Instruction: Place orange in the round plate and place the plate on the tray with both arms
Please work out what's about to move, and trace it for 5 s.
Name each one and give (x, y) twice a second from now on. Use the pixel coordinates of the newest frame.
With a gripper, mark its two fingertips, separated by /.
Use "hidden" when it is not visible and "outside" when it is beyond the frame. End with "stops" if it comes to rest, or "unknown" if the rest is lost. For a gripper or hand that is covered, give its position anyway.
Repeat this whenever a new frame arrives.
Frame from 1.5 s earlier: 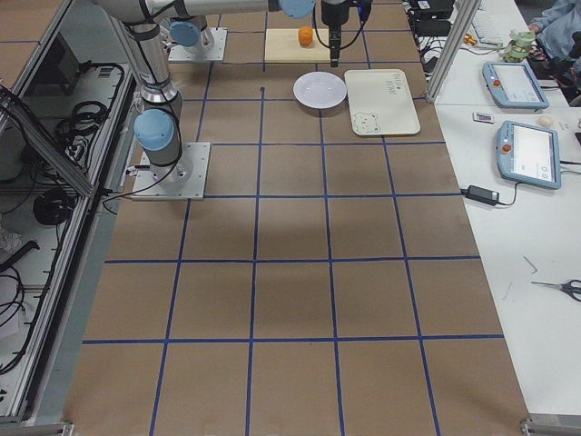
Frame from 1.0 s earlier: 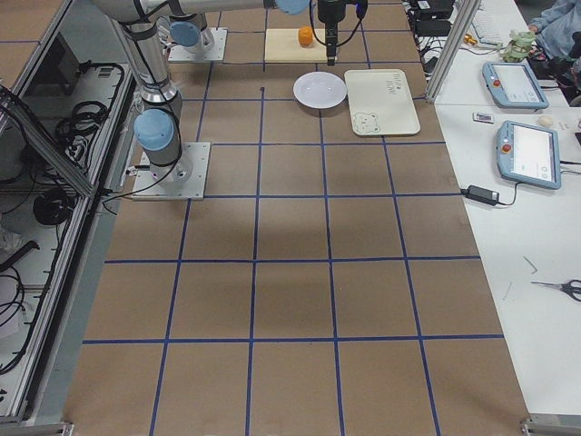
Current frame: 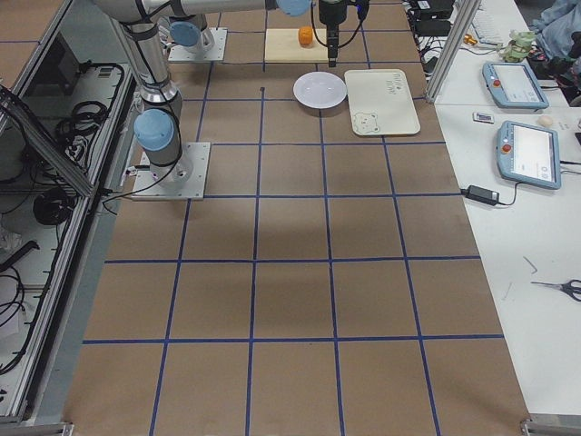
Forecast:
orange: (306, 36) (306, 36) (306, 36) (306, 36) (306, 36) (306, 36) (305, 36) (305, 36) (314, 46) (323, 56) (325, 68)
robot's left gripper: outside outside outside outside outside/(304, 5) (302, 15)/(304, 25) (305, 26)/(309, 34) (306, 31)/(309, 37) (319, 21)/(323, 27) (331, 36)/(336, 41) (326, 68)/(332, 73)

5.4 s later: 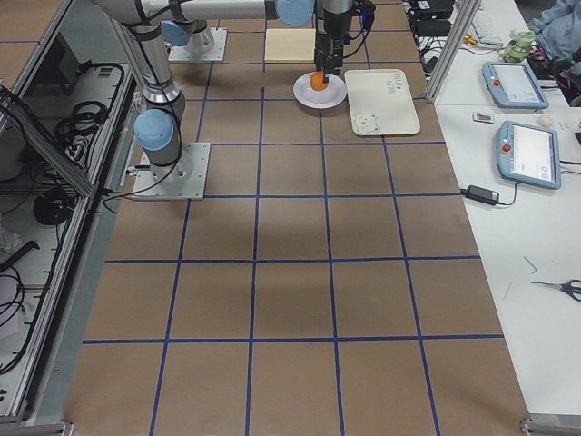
robot's left gripper: (319, 77)/(325, 82) (327, 63)/(336, 68) (335, 35)/(342, 42) (330, 6)/(336, 14) outside outside outside outside stops
robot's right gripper: (336, 56)/(337, 75) (336, 57)/(337, 76) (336, 65)/(336, 84) (330, 84)/(331, 103) (327, 89)/(327, 110) (324, 88)/(323, 110) (322, 91)/(318, 112) (320, 91)/(316, 110) (319, 92)/(315, 110) stops

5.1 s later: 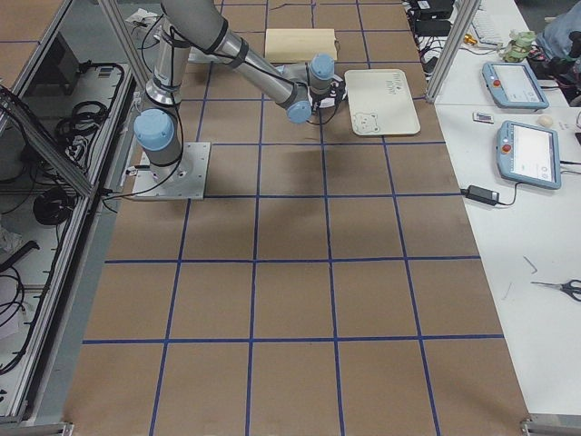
white round plate: (320, 90) (320, 88) (320, 86) (321, 84) (323, 83) (324, 83) (326, 83) (339, 81) (354, 80) (370, 87) (380, 92)
robot's right gripper: (319, 97)/(316, 110) (318, 100)/(317, 106) (320, 101)/(319, 102) (325, 97)/(324, 99) (330, 94)/(330, 95) (336, 91)/(335, 92) (339, 88)/(339, 89) (343, 80)/(342, 81) (367, 74)/(367, 75) (387, 86)/(387, 87) (379, 94)/(379, 96)

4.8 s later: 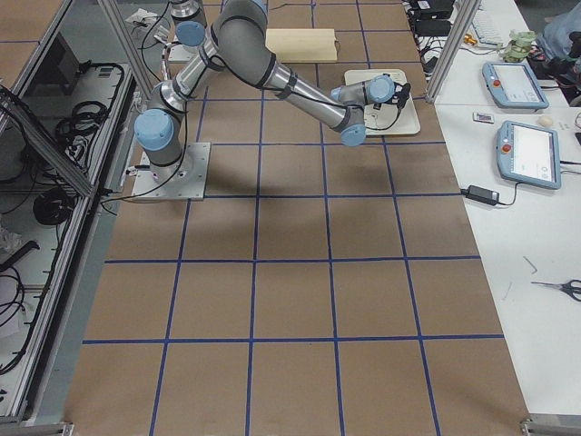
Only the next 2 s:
robot's right gripper: (382, 92)/(382, 93) (378, 94)/(375, 103) (385, 88)/(381, 110) (358, 69)/(360, 87) (336, 57)/(338, 74)

